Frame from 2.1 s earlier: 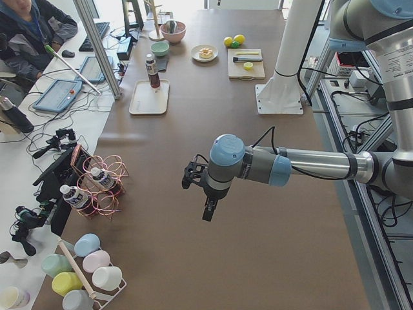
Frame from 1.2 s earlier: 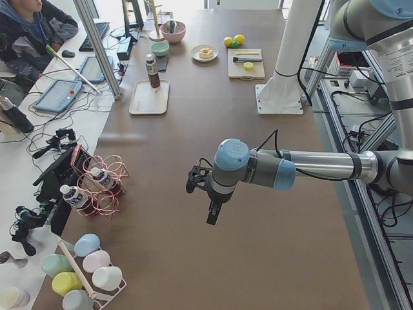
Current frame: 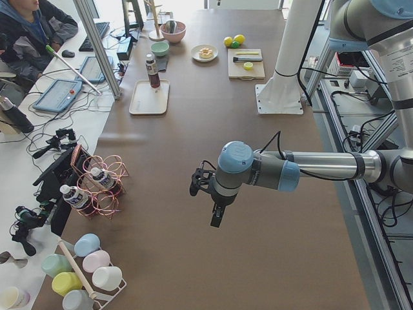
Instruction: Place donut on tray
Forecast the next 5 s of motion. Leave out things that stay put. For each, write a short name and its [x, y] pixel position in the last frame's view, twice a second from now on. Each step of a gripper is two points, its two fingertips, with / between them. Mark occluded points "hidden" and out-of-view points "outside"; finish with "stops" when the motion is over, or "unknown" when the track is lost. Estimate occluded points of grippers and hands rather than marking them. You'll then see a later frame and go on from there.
round cream plate: [205, 53] [205, 53] [205, 53] [205, 53] [205, 53] [205, 53] [205, 53] [202, 53] [200, 53] [197, 54] [197, 59]
robot's left gripper: [214, 223]/[220, 201] [214, 222]/[220, 200] [214, 221]/[219, 199] [214, 220]/[220, 198] [215, 223]/[221, 201] [215, 223]/[221, 201] [215, 222]/[220, 200] [214, 219]/[220, 196] [210, 206]/[215, 183] [194, 161]/[197, 141] [196, 121]/[196, 105]
robot's right gripper: [219, 7]/[218, 2] [219, 7]/[218, 2] [215, 11]/[215, 7] [208, 23]/[209, 19] [202, 41]/[203, 37] [203, 47]/[204, 44] [203, 49]/[204, 46] [202, 49]/[202, 49] [198, 47]/[199, 47] [202, 49]/[202, 49] [203, 54]/[203, 54]

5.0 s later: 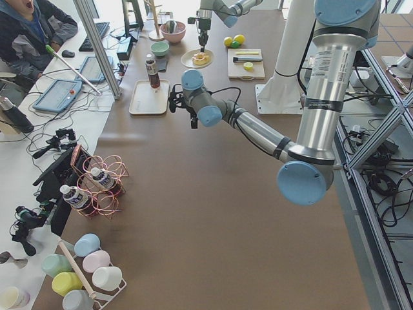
round cream plate: [197, 59] [200, 65] [203, 71] [207, 76] [208, 78] [209, 80] [209, 80] [208, 80] [190, 86] [171, 91] [156, 95]
golden twisted donut: [201, 58] [203, 64] [206, 71] [209, 77] [210, 79] [210, 80] [211, 80] [210, 80] [192, 85] [173, 89] [158, 94]
robot's left gripper: [195, 124]/[196, 108] [206, 104]/[204, 89] [210, 95]/[207, 82] [211, 93]/[208, 81] [211, 94]/[208, 82] [211, 94]/[209, 83] [211, 91]/[210, 87] [210, 89]/[209, 89] [206, 92]/[206, 91] [183, 99]/[183, 99] [159, 104]/[159, 103]
robot's right gripper: [202, 54]/[203, 54] [205, 61]/[206, 60] [208, 65]/[208, 65] [211, 68]/[211, 67] [213, 70]/[213, 70] [213, 70]/[214, 70] [214, 70]/[214, 70] [214, 70]/[214, 70] [213, 66]/[215, 65] [209, 61]/[214, 59] [210, 58]/[215, 56]

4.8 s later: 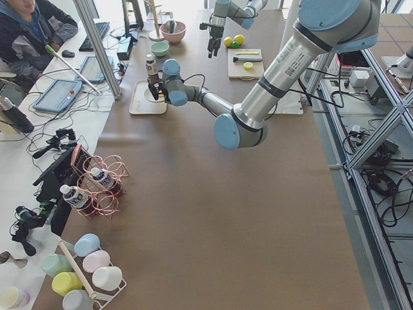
round cream plate: [159, 94] [150, 97] [144, 99] stops
golden twisted donut: [161, 92] [151, 96] [145, 98] stops
robot's left gripper: [166, 102]/[166, 102] [155, 106]/[154, 105] [153, 108]/[153, 107] [159, 108]/[153, 99] [169, 112]/[164, 102] [169, 145]/[170, 132] [172, 180]/[178, 166] [173, 208]/[183, 193] [180, 224]/[192, 206] [182, 228]/[194, 207] [184, 228]/[196, 208]
robot's right gripper: [210, 59]/[215, 57] [209, 58]/[214, 56] [209, 57]/[214, 55] [207, 55]/[213, 53] [203, 45]/[208, 43] [202, 32]/[205, 28] [205, 20]/[205, 14] [208, 13]/[206, 7] [210, 9]/[208, 3] stops

